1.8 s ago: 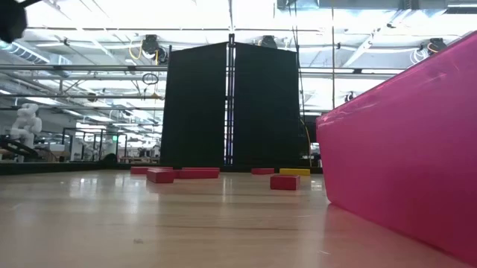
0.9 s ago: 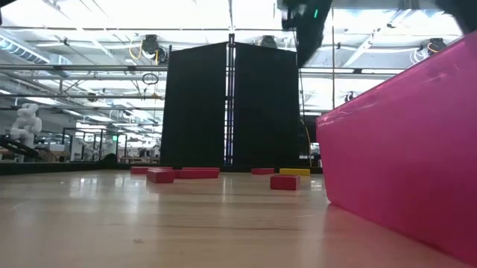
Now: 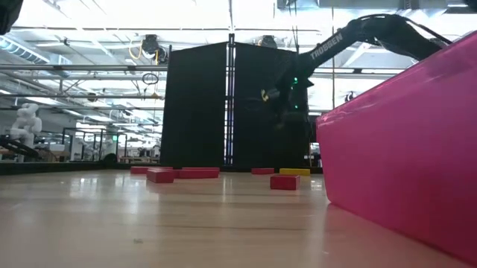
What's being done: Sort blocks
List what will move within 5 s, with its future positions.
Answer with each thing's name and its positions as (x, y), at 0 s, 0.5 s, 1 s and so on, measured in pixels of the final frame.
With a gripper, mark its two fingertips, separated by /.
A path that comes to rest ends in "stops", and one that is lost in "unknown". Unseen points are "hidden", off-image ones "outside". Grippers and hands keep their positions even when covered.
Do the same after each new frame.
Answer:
left gripper: outside outside outside (168, 77)/(178, 72) (204, 60)/(208, 58) (204, 60)/(208, 59) (208, 64)/(211, 63) (229, 91)/(237, 88) (258, 136)/(273, 134) (250, 146)/(256, 144) (243, 157)/(250, 155)
right gripper: (297, 158)/(291, 156) (307, 159)/(302, 157) (312, 144)/(308, 142) (317, 114)/(314, 113) (315, 145)/(310, 143) (310, 156)/(306, 154) (316, 159)/(311, 157) (333, 115)/(328, 113) (356, 59)/(353, 57) (365, 53)/(362, 51) (370, 68)/(366, 66)

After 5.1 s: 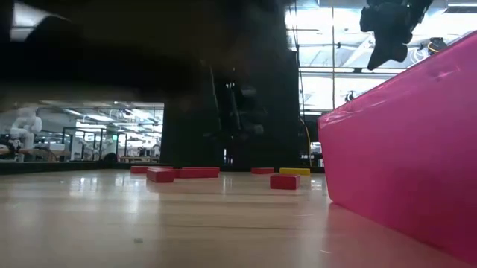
left gripper: (241, 159)/(249, 157) (246, 165)/(253, 164) (257, 160)/(265, 159) outside outside outside outside outside outside outside outside
right gripper: (371, 71)/(367, 69) (378, 55)/(375, 53) (382, 48)/(378, 46) outside outside outside outside outside (293, 152)/(279, 148) (294, 145)/(282, 141) (296, 113)/(282, 106)

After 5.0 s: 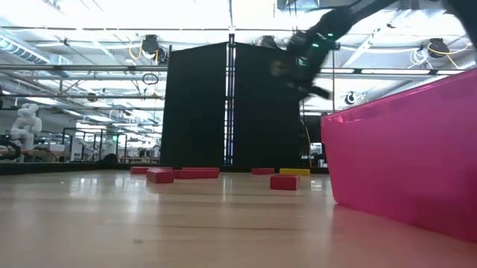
pink plastic bin: (415, 156) (415, 156) (415, 156) (415, 156) (415, 156) (415, 156) (415, 156) (415, 156) (416, 152) (420, 146) (434, 152)
right gripper: (296, 113)/(282, 106) (309, 130)/(297, 124) (322, 146)/(311, 141) (335, 162)/(325, 159) (331, 159)/(323, 156) (331, 151)/(325, 149) (326, 155)/(319, 152) (313, 162)/(306, 159) (304, 166)/(298, 164) (301, 165)/(295, 163) (295, 153)/(289, 151)

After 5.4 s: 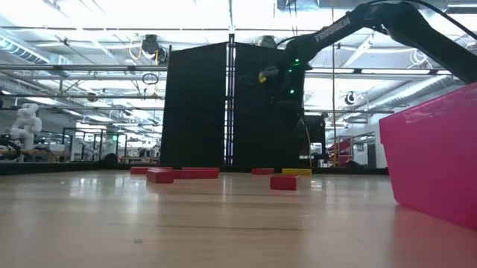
yellow block: (297, 172) (297, 172) (297, 172) (297, 172) (297, 172) (297, 172) (297, 172) (292, 172) (281, 172) (269, 172) (262, 172)
pink plastic bin: (446, 157) (446, 157) (446, 157) (446, 157) (446, 157) (446, 157) (446, 157) (444, 157) (439, 157) (434, 156) (432, 156)
right gripper: (289, 143)/(284, 142) (308, 153)/(302, 152) (316, 163)/(310, 162) (309, 144)/(301, 142) (318, 135)/(312, 133) (328, 149)/(325, 147) (329, 165)/(325, 164) (315, 160)/(309, 158) (300, 144)/(295, 144) (286, 129)/(281, 130) (274, 132)/(268, 133)

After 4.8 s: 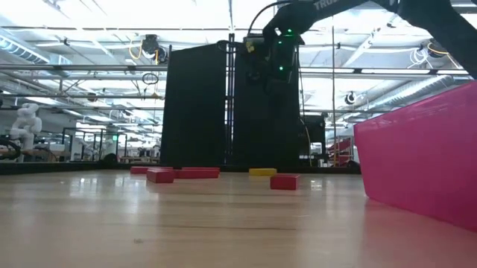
right gripper: (277, 120)/(272, 121) (268, 150)/(262, 149) (263, 164)/(259, 163) (255, 155)/(251, 153) (259, 151)/(253, 149) (264, 166)/(260, 163) (257, 169)/(256, 167) (254, 157)/(251, 155) (258, 160)/(264, 159) (271, 172)/(268, 170) (279, 174)/(271, 172)

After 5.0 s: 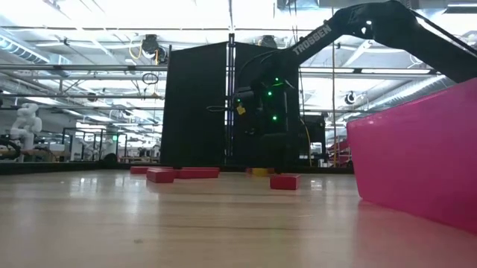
yellow block: (263, 172) (261, 172) (261, 172) (261, 173) (276, 119) hidden hidden hidden hidden hidden hidden
right gripper: (279, 174)/(271, 172) (259, 140)/(268, 141) (251, 161)/(264, 161) (259, 174)/(264, 171) (279, 122)/(276, 120) outside outside outside (464, 27)/(457, 24) (366, 112)/(359, 108) (301, 166)/(294, 162)

